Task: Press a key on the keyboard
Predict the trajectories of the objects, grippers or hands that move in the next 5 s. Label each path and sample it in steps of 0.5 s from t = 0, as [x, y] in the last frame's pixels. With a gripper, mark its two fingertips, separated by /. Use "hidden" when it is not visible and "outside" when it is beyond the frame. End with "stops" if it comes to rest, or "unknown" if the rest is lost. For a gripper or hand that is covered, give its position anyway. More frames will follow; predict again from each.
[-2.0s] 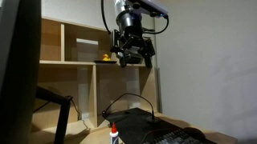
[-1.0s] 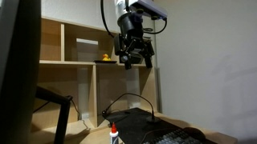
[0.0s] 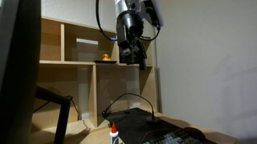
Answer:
gripper: [143, 70]/[131, 65] [138, 70]/[131, 57] [138, 70]/[131, 57] [138, 70]/[131, 57] [138, 70]/[131, 57] [159, 105]/[155, 101] [164, 113]/[159, 110] [165, 134]/[166, 137] outside [171, 142]/outside [172, 142]/outside

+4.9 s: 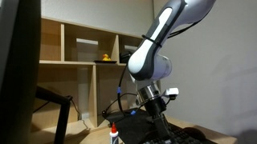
gripper: [172, 142]/outside outside [171, 142]/outside [164, 142]/outside [161, 142]/outside [161, 142]/outside outside outside outside outside outside

